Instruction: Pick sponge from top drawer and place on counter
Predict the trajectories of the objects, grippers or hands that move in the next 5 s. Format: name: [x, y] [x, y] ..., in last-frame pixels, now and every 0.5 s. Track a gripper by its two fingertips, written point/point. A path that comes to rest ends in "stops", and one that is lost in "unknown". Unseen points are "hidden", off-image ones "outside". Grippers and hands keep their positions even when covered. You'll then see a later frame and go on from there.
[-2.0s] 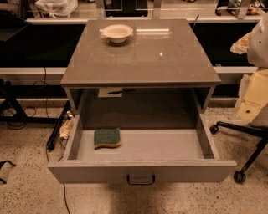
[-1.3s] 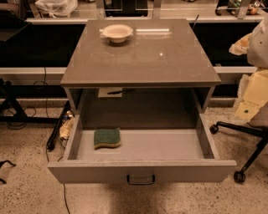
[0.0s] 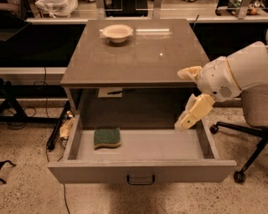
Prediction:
robot gripper: [178, 74]/[176, 128] [176, 77]/[174, 131] [170, 86]/[167, 137] [148, 97]/[146, 141] [147, 98]/[144, 142] [135, 100]/[134, 144] [124, 103]/[123, 146] [116, 107]/[117, 150] [112, 111]/[116, 154] [109, 117]/[112, 150] [107, 122]/[109, 146]

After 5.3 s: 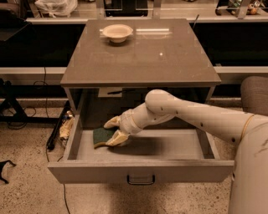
green and yellow sponge: [106, 137] [107, 137] [112, 132] [130, 124] [149, 118] [151, 116] [155, 101] [162, 67] [163, 40] [161, 37] [157, 28]
robot gripper: [105, 126]/[107, 144] [105, 128]/[108, 143] [111, 123]/[113, 139] [130, 114]/[131, 133] [150, 109]/[149, 129] [152, 107]/[151, 127] [157, 92]/[154, 112] [166, 59]/[160, 79] [169, 33]/[160, 52] [167, 30]/[158, 49] [163, 21]/[153, 39]

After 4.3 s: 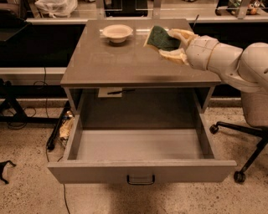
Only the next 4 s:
green and yellow sponge: [162, 40] [159, 31] [156, 28] [154, 27] [153, 28] [146, 42] [136, 60] stops
robot gripper: [168, 33]/[159, 52] [164, 24]/[154, 42] [162, 21]/[152, 38] [161, 21]/[150, 36] [160, 21]/[149, 37] [165, 16]/[145, 44] [177, 8]/[143, 53] [198, 11]/[157, 52] [230, 10]/[180, 48]

